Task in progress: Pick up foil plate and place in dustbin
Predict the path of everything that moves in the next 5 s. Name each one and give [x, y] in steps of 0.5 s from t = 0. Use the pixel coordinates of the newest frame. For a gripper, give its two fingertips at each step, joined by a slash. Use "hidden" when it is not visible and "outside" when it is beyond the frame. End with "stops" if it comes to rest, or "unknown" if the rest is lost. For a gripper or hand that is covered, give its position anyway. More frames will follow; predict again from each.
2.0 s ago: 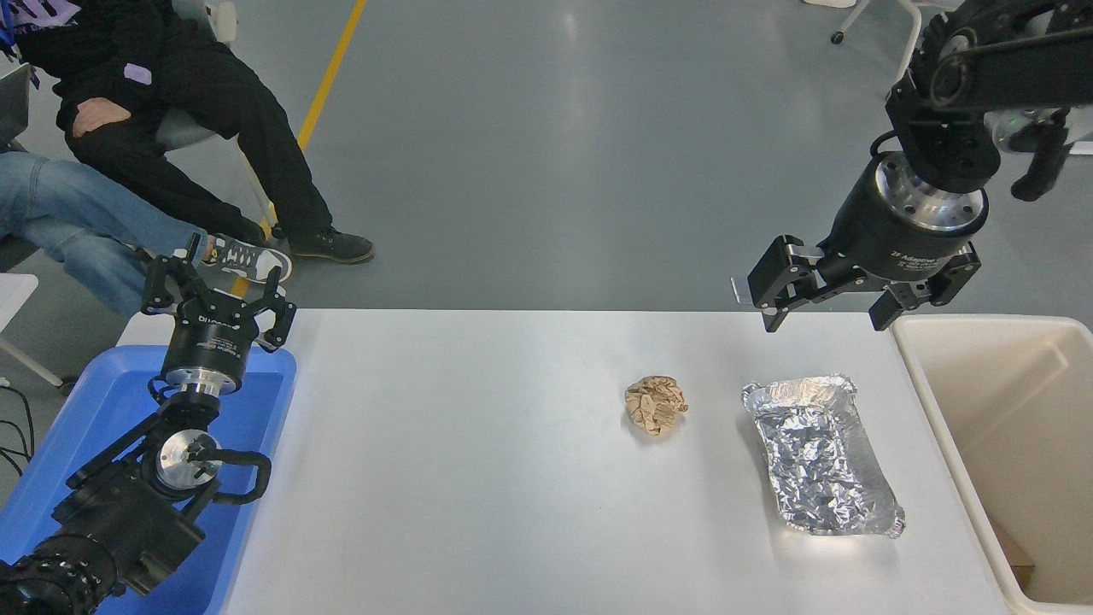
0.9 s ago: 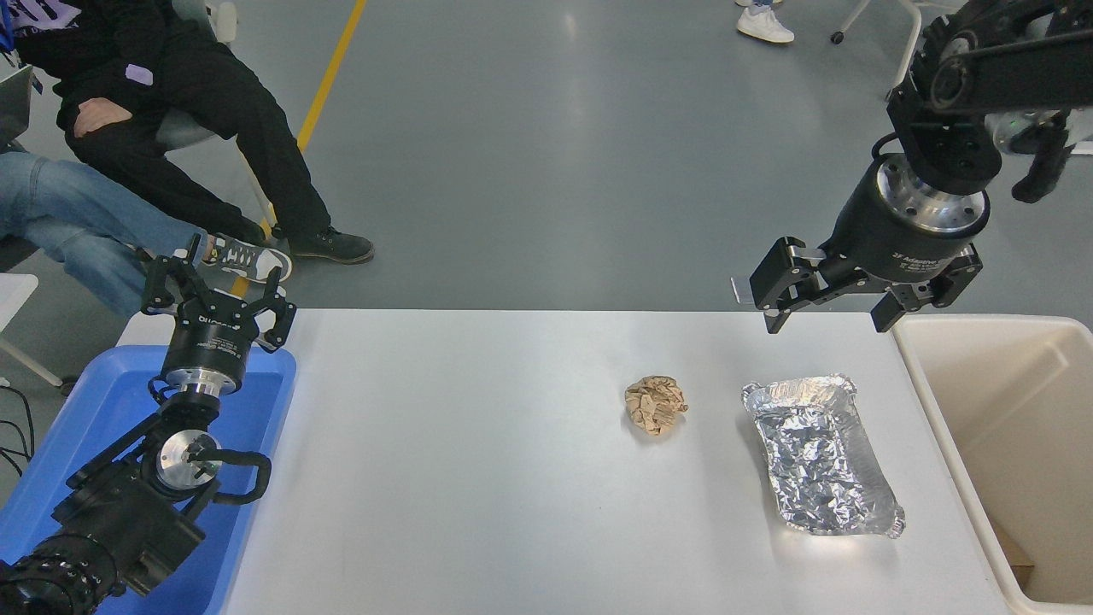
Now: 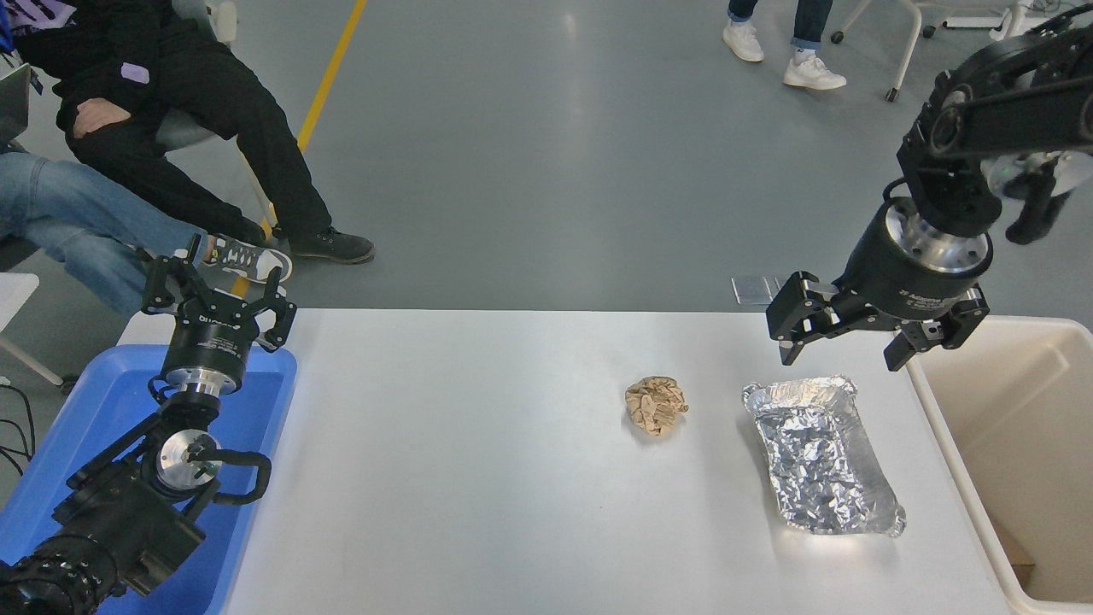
aluminium foil tray: [821, 456] [821, 456] [821, 456] [821, 456] [821, 456] [822, 454] [827, 445] [830, 441] [823, 427] [799, 331] [807, 275]
robot's right gripper: [796, 352]/[892, 360] [843, 384]/[926, 380] [841, 434]/[913, 434] [858, 446]/[929, 453] [849, 451]/[915, 462] [861, 464]/[876, 467] [862, 476]/[862, 476] [876, 469]/[876, 469] [875, 449]/[875, 449] [856, 361]/[856, 361] [864, 296]/[864, 296]

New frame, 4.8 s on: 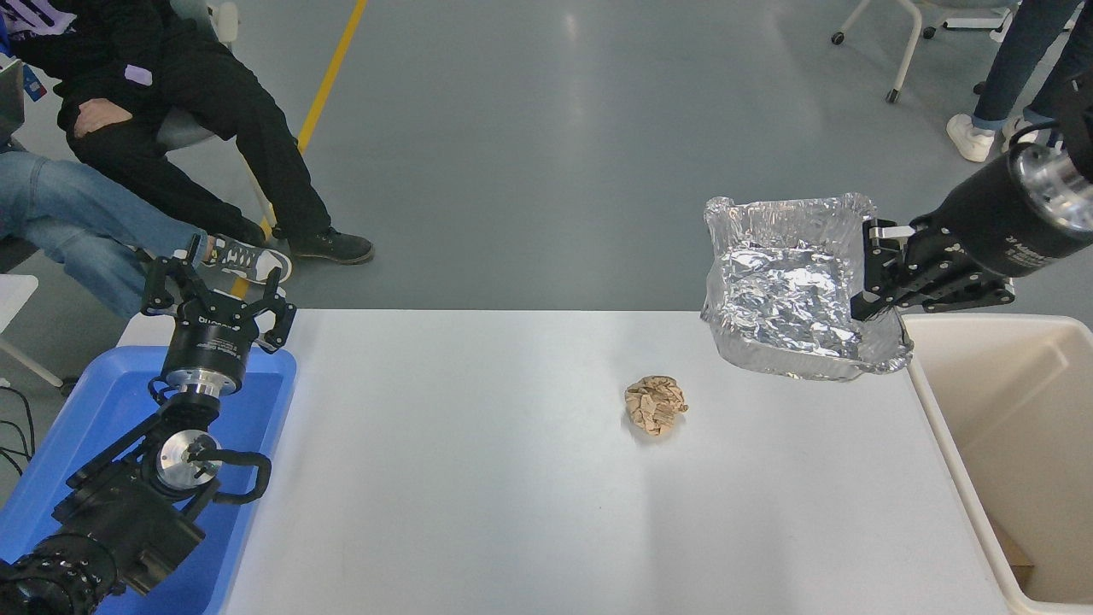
aluminium foil tray: [801, 285] [814, 260] [970, 244] [1063, 303] [1091, 363] [1091, 391] [1078, 420] [1024, 463] [967, 490] stops
robot's right gripper: [860, 313]/[860, 313] [872, 287]/[872, 287] [1016, 277]/[1016, 277] outside outside outside outside outside outside [1070, 342]/outside [917, 331]/[1009, 358]

